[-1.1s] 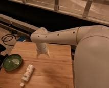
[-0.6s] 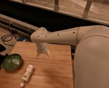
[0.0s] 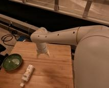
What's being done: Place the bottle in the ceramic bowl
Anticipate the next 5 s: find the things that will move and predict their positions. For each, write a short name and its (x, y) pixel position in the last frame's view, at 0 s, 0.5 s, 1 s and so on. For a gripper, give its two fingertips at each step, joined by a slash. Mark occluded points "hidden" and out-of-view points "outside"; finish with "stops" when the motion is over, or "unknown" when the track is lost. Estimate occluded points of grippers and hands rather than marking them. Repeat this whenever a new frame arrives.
robot's right gripper: (38, 58)/(49, 57) (38, 58)/(49, 57) (38, 58)/(49, 57) (34, 61)/(45, 59) (23, 63)/(35, 60) (24, 63)/(35, 60) (24, 66)/(35, 64) (26, 68)/(36, 66) (27, 69)/(37, 67) (27, 70)/(36, 69) (31, 70)/(32, 69)

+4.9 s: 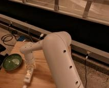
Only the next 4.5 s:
white labeled plastic bottle: (28, 76) (28, 75) (25, 71) (23, 64) (24, 55) (23, 56) (22, 56) (18, 56) (16, 57) (17, 56)
robot's right gripper: (30, 70)/(33, 69) (31, 69)/(31, 69) (26, 64)/(27, 64) (26, 56)/(27, 56) (27, 48)/(28, 48) (28, 49)/(29, 49) (24, 50)/(25, 50) (20, 50)/(21, 50) (17, 50)/(19, 50) (14, 49)/(22, 50)

